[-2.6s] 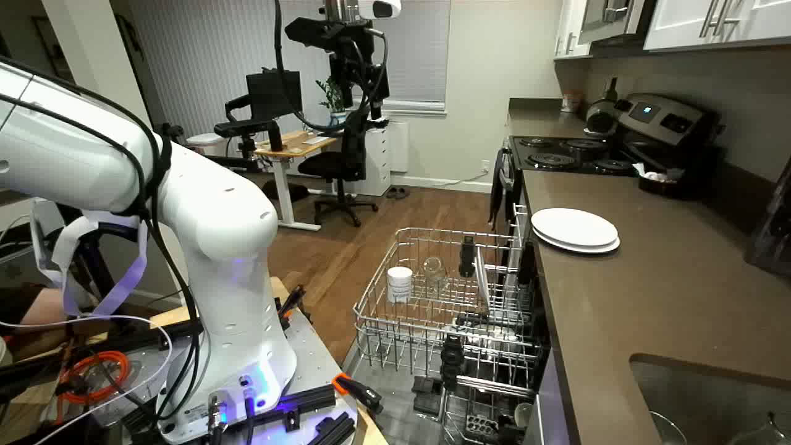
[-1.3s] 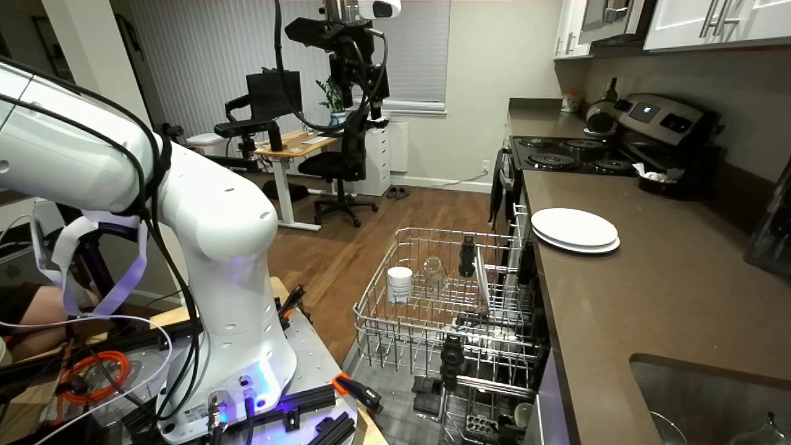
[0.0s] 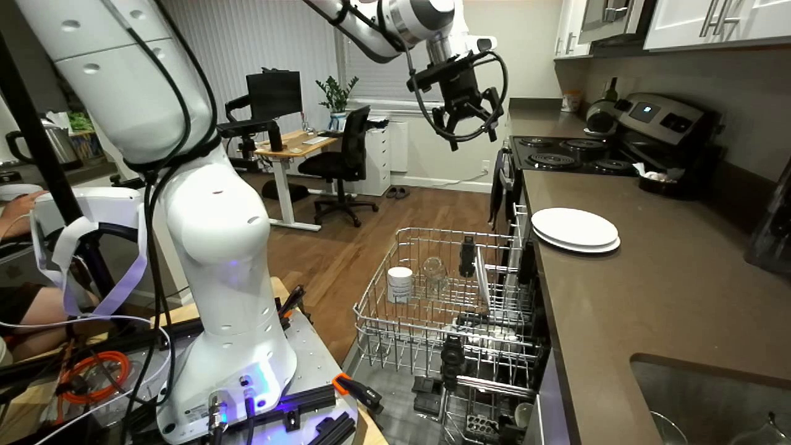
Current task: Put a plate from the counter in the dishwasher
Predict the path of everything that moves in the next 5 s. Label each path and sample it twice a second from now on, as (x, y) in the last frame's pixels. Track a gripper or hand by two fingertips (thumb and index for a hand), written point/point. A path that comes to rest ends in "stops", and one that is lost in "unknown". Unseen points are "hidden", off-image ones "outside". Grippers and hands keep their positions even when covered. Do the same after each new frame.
operator's hand: (27, 198)/(42, 201) (22, 225)/(36, 232) outside (33, 184)/(28, 198) (39, 186)/(31, 200) (44, 189)/(34, 201) (34, 194)/(36, 204) (26, 200)/(36, 207) stops
gripper: (492, 142)/(456, 150) (537, 140)/(503, 158) (539, 147)/(505, 162) (540, 180)/(508, 194) (543, 191)/(515, 207) (548, 193)/(523, 209) (554, 195)/(531, 210) (556, 197)/(533, 212) (552, 207)/(538, 215) (551, 211)/(539, 218) (545, 214)/(543, 215)

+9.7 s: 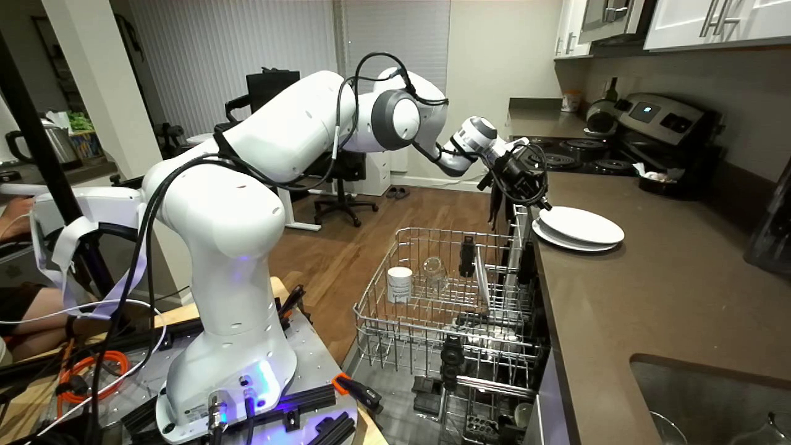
operator's hand: (27, 198)/(36, 206) (36, 187)/(35, 197) (40, 187)/(35, 198) (33, 194)/(35, 202) (28, 201)/(35, 208) (27, 202)/(35, 210) (30, 197)/(34, 206) (36, 194)/(33, 204) (45, 187)/(33, 200) stops
gripper: (550, 210)/(549, 211) (548, 206)/(546, 208) (536, 197)/(535, 199) (541, 193)/(535, 201) (556, 197)/(552, 201) (571, 197)/(556, 212) (571, 190)/(549, 211) (567, 190)/(546, 210) (563, 188)/(542, 208) (556, 186)/(536, 207) (556, 187)/(536, 208)

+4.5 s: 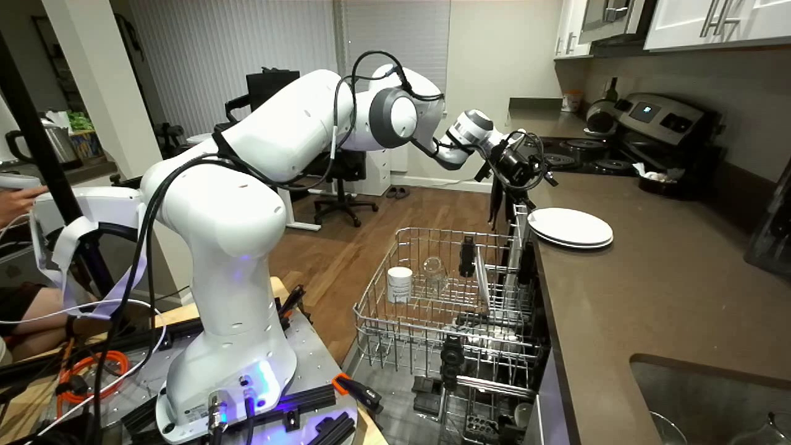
operator's hand: (45, 189)/(33, 201) (44, 190)/(33, 203) (42, 193)/(33, 204) (31, 199)/(33, 208) stops
gripper: (556, 186)/(536, 207) (556, 186)/(536, 208) (554, 188)/(534, 208) (555, 195)/(538, 210) (558, 195)/(539, 211) (557, 200)/(541, 212) (556, 204)/(544, 212) (553, 208)/(546, 212) stops

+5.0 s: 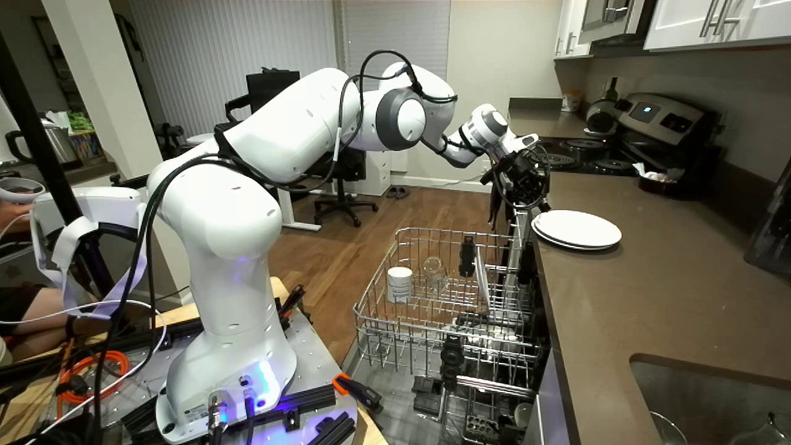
operator's hand: (27, 204)/(33, 211) (26, 206)/(33, 213) (25, 208)/(32, 215) (25, 210)/(32, 217) (25, 211)/(32, 219) (25, 212)/(32, 219) (25, 209)/(33, 216) (33, 199)/(33, 208) (39, 192)/(33, 204) stops

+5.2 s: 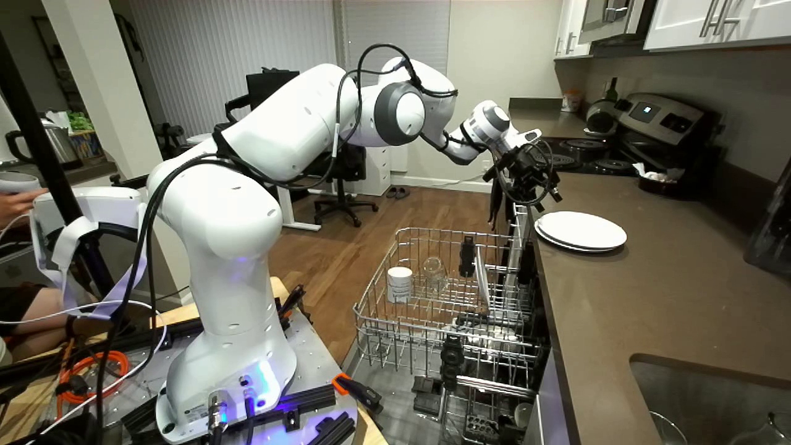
operator's hand: (43, 190)/(33, 203) (29, 201)/(33, 210) (26, 209)/(32, 218) (26, 210)/(31, 220) (27, 207)/(31, 218) (29, 203)/(32, 213) (30, 199)/(32, 208) (29, 201)/(32, 210) stops
gripper: (560, 201)/(544, 211) (561, 204)/(548, 212) (560, 208)/(547, 216) (557, 213)/(548, 219) (551, 218)/(549, 219) (548, 214)/(546, 216) (545, 207)/(544, 209) (552, 203)/(543, 212) (557, 206)/(550, 213) stops

